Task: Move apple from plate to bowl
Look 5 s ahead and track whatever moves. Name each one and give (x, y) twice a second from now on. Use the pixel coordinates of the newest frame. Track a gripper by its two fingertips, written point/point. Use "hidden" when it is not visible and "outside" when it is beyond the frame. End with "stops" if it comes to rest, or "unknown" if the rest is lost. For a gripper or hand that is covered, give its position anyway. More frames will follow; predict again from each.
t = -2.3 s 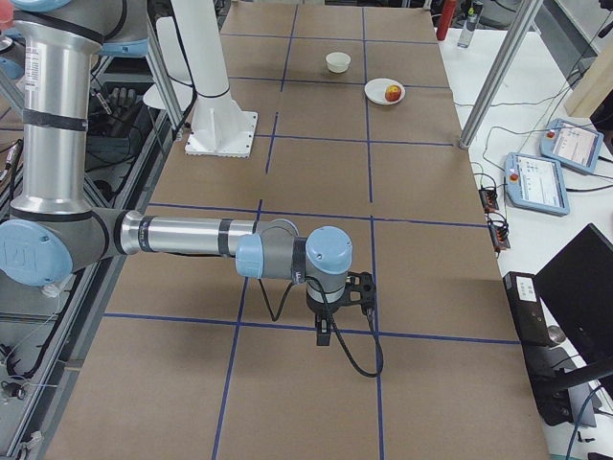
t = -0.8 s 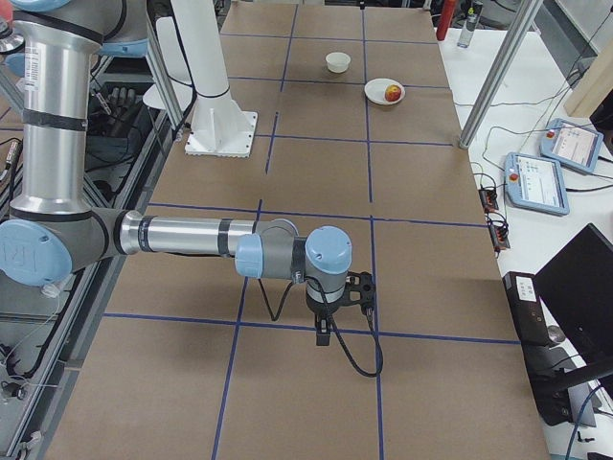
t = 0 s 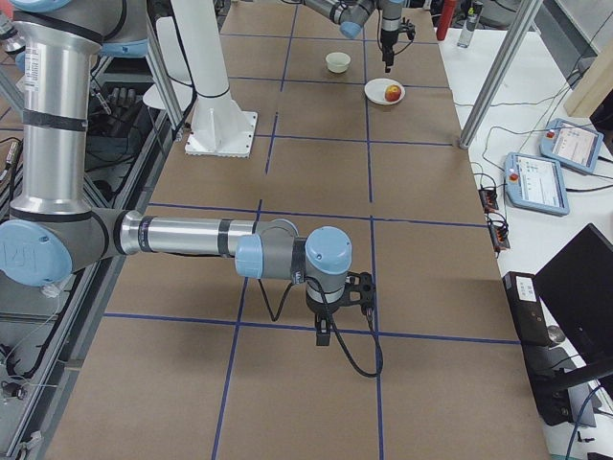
red-yellow apple: (393, 93) (393, 93) (393, 93) (393, 93) (392, 91) (391, 79) (389, 67) (376, 57) (359, 47) (343, 38) (341, 44)
right gripper: (388, 73)/(387, 64) (391, 84)/(390, 75) (395, 94)/(393, 85) (394, 98)/(392, 89) (393, 98)/(391, 90) (391, 85)/(390, 78) (389, 73)/(388, 65) (375, 62)/(375, 55) (357, 52)/(357, 45) (340, 44)/(341, 36) (339, 50)/(339, 42)

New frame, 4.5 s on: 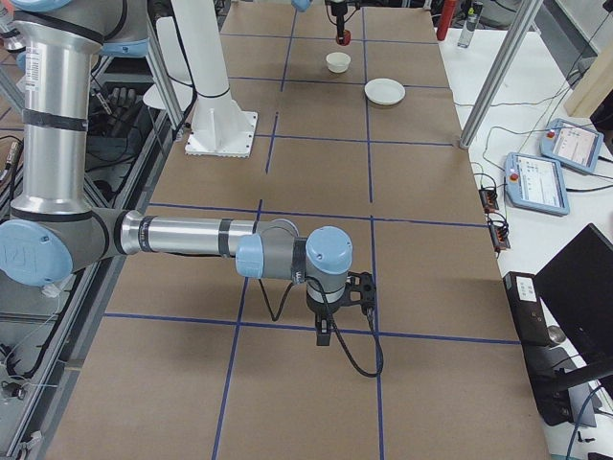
red-yellow apple: (343, 37) (341, 44) (340, 50) (339, 55) (339, 56) stops
right gripper: (340, 43)/(341, 35) (339, 50)/(340, 42) (338, 56)/(338, 48) (337, 61)/(337, 53) (337, 61)/(337, 53) (336, 57)/(336, 50) (336, 54)/(336, 47) (335, 53)/(335, 45) outside outside outside

